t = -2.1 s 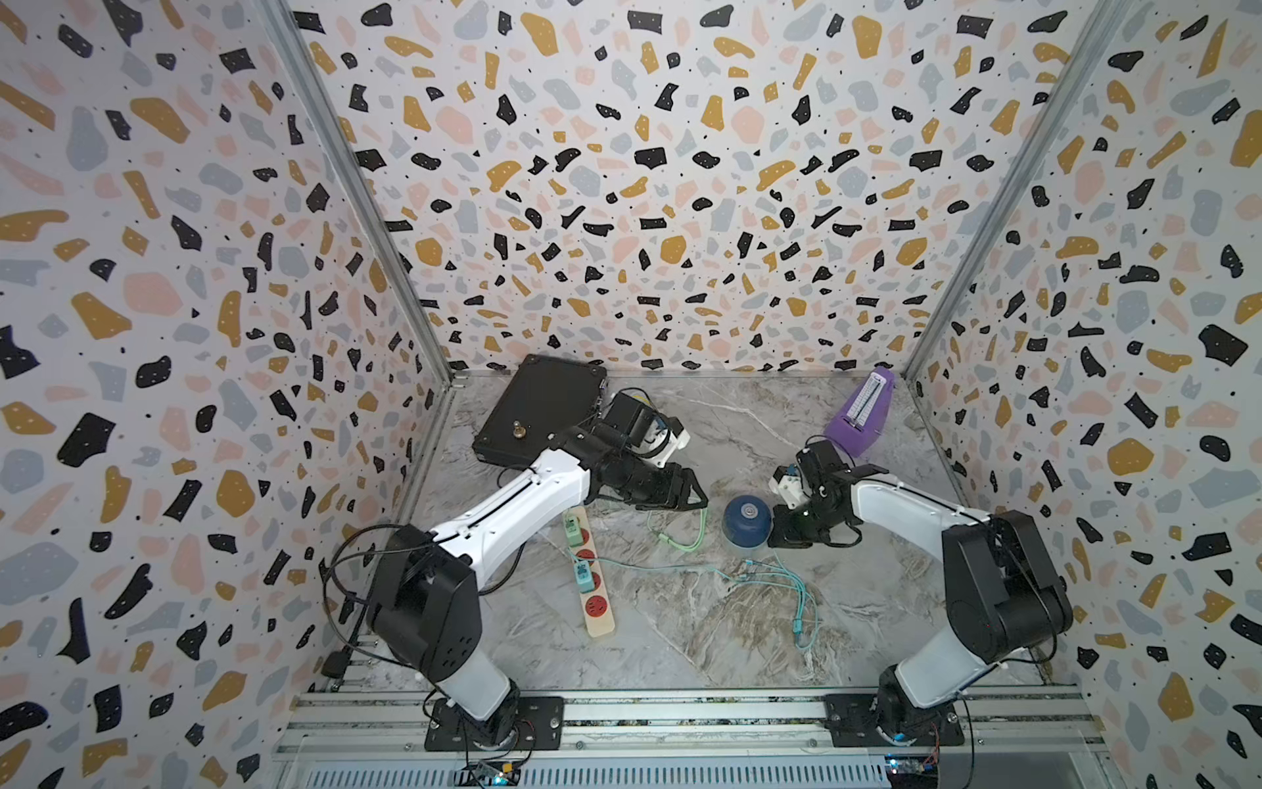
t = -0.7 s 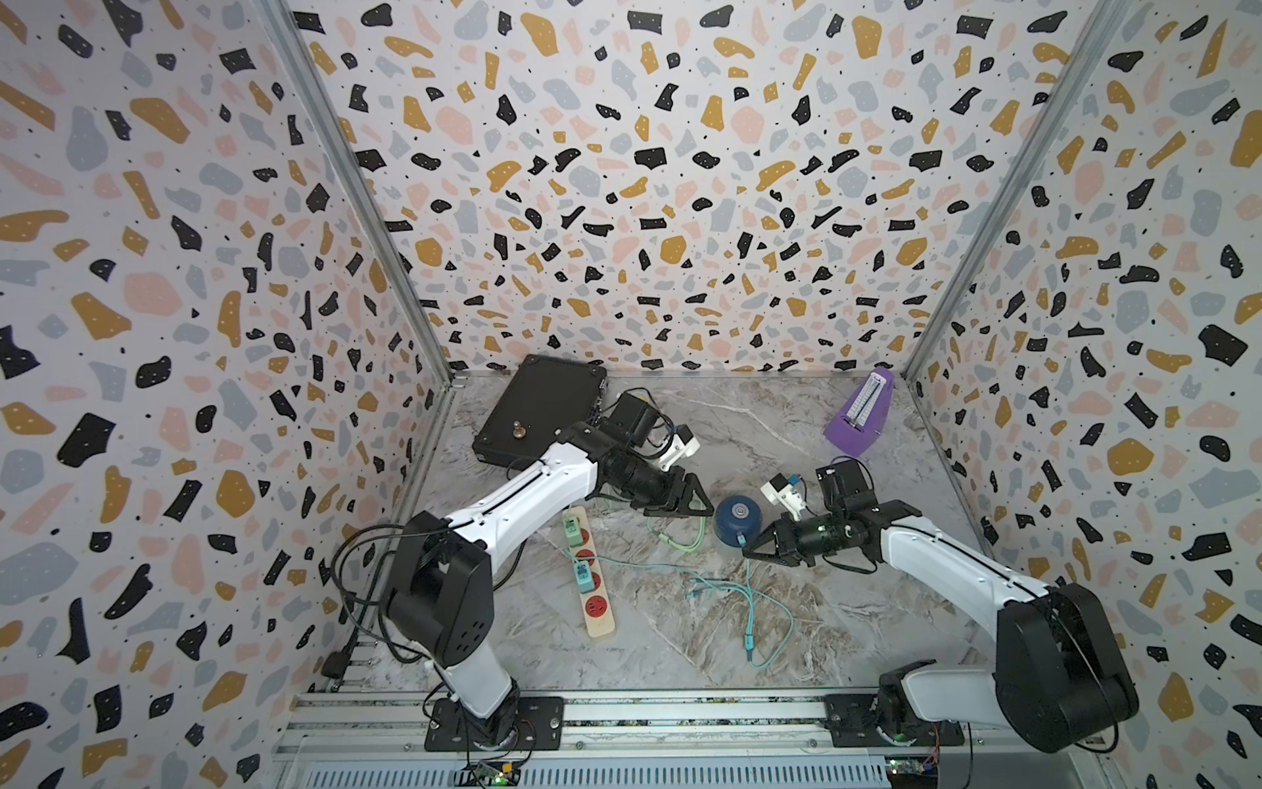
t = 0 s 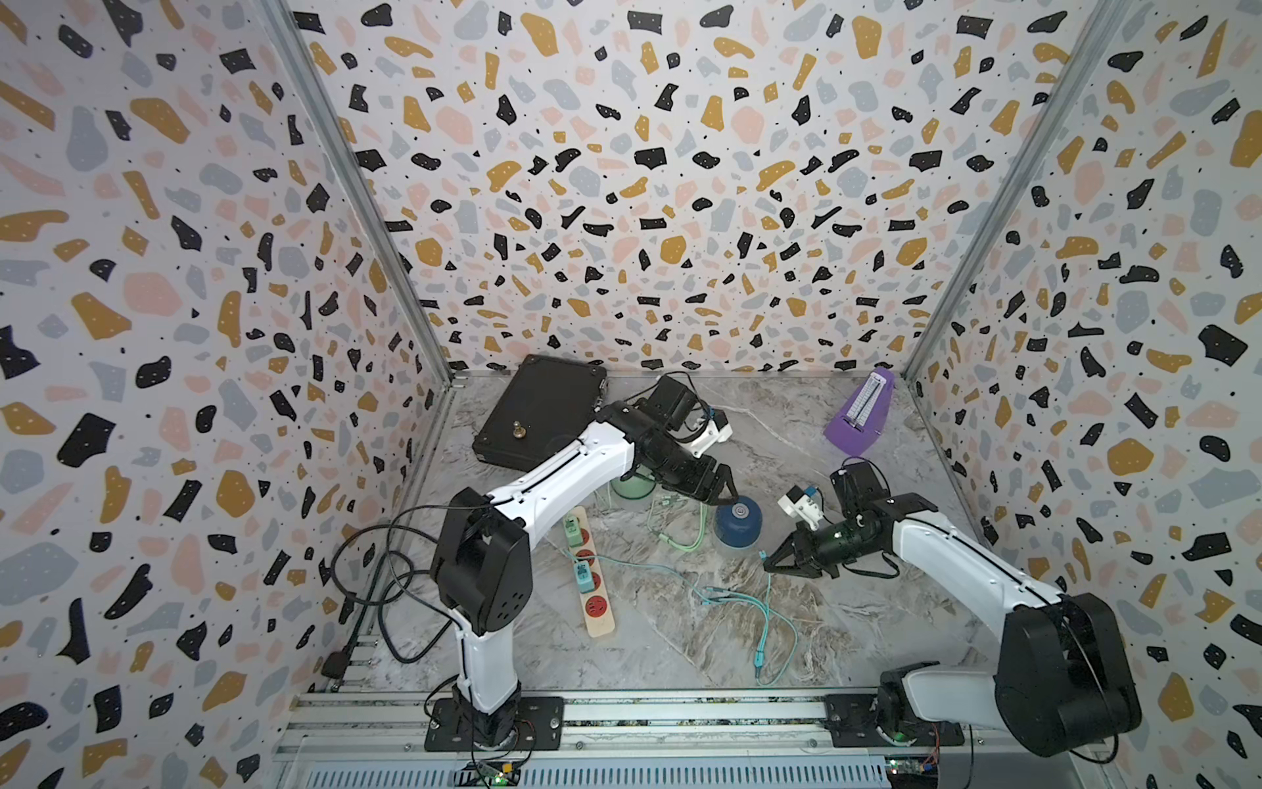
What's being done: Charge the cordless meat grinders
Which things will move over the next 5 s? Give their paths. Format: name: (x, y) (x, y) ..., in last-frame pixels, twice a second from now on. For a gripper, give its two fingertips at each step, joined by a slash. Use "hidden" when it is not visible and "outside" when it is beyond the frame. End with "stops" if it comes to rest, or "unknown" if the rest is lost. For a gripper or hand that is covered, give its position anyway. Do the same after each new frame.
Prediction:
blue cordless meat grinder: (738, 521) (738, 521) (738, 521) (735, 519) (716, 516) (682, 521) (639, 525) (644, 532) stops
teal charging cable: (739, 604) (753, 602) (755, 603) (755, 604) (754, 604) (753, 604) (753, 604) (748, 612) (739, 635) (745, 667) (745, 667)
left gripper: (726, 507)/(739, 495) (722, 517)/(753, 507) (716, 521)/(759, 518) (711, 517)/(760, 518) (693, 511)/(742, 513) (658, 516)/(709, 516) (613, 521)/(666, 517) (619, 528)/(670, 524) (618, 535)/(669, 530) stops
right gripper: (763, 564)/(765, 570) (789, 566)/(791, 572) (790, 565)/(792, 572) (788, 564)/(790, 572) (785, 564)/(787, 572) (784, 564)/(786, 572) (783, 564)/(785, 572) (773, 575)/(775, 581) (763, 601)/(765, 607) (768, 636)/(772, 644) (764, 629)/(768, 637)

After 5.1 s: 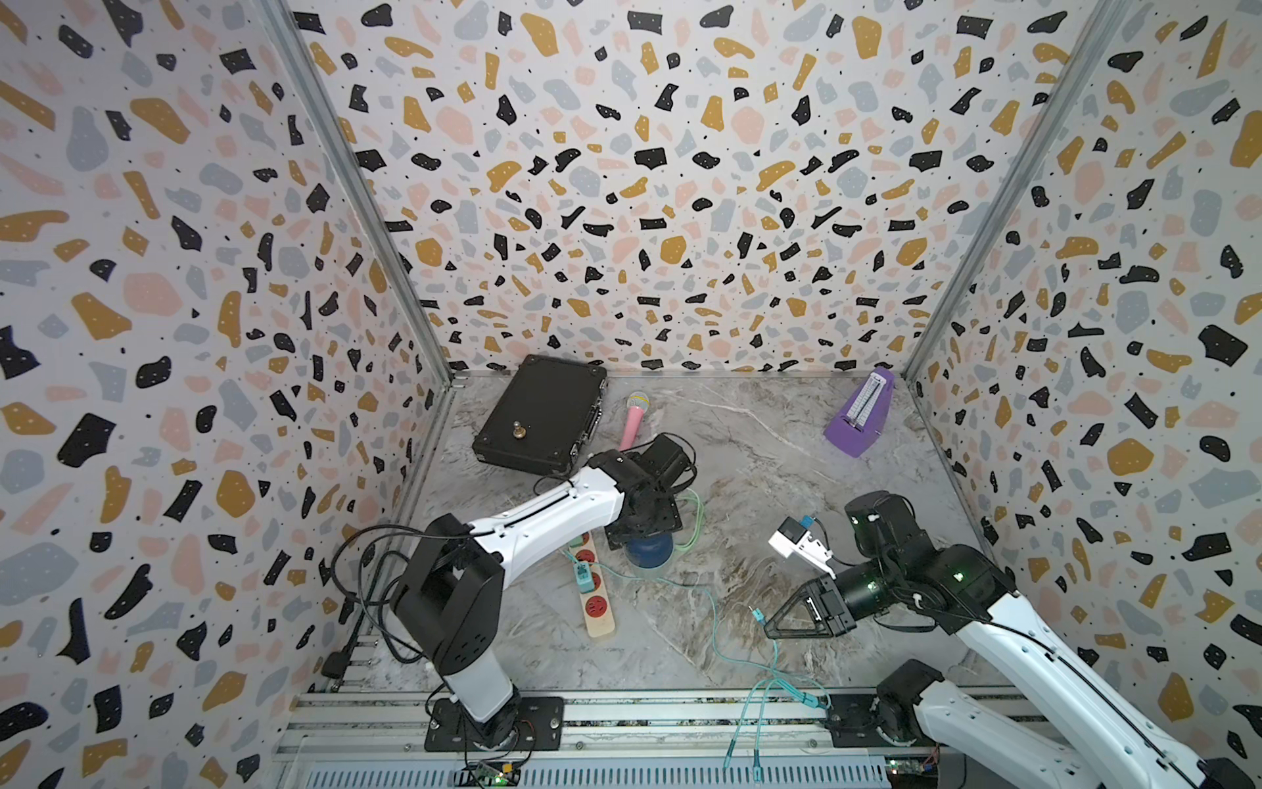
blue cordless meat grinder: (649, 542) (634, 567) (640, 559) stops
teal charging cable: (745, 667) (734, 664) (727, 658) (722, 652) (711, 651) (695, 638) (678, 627) stops
right gripper: (763, 627)/(767, 635) (749, 614)/(753, 620) (741, 601)/(745, 607) (733, 596)/(735, 602) (718, 597)/(722, 603) (691, 587)/(695, 593) (668, 572)/(672, 578) (663, 574)/(666, 580) stops

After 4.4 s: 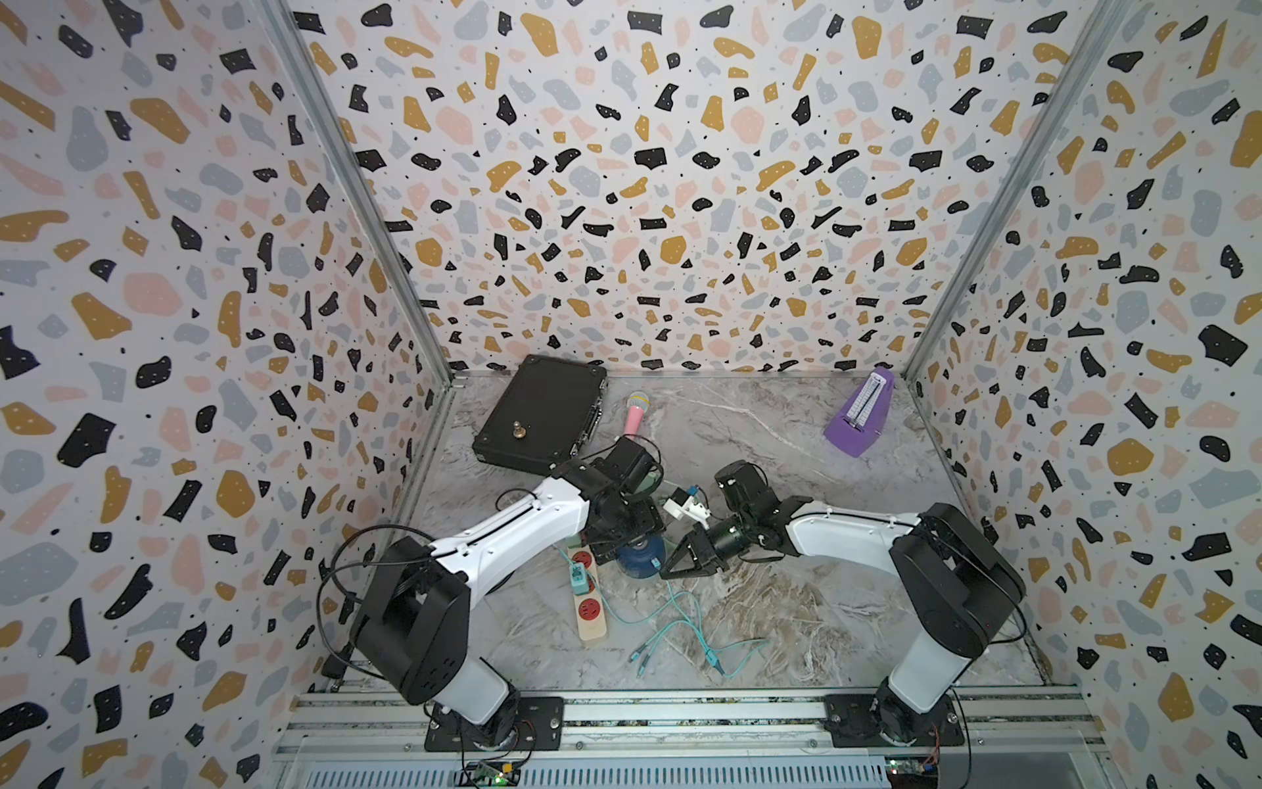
left gripper: (617, 554)/(663, 538) (615, 553)/(660, 537) (614, 552)/(659, 536) (615, 550)/(663, 535) (615, 550)/(661, 535) (616, 537)/(661, 521) (617, 521)/(663, 503) (540, 501)/(546, 487) (527, 525)/(521, 505) (497, 512)/(530, 496) (473, 501)/(538, 489)
right gripper: (659, 572)/(663, 578) (658, 569)/(661, 575) (657, 566)/(661, 572) (657, 566)/(661, 572) (658, 560)/(662, 565) (686, 556)/(691, 562) (720, 552)/(726, 560) (795, 495)/(805, 515) (840, 489)/(834, 515) stops

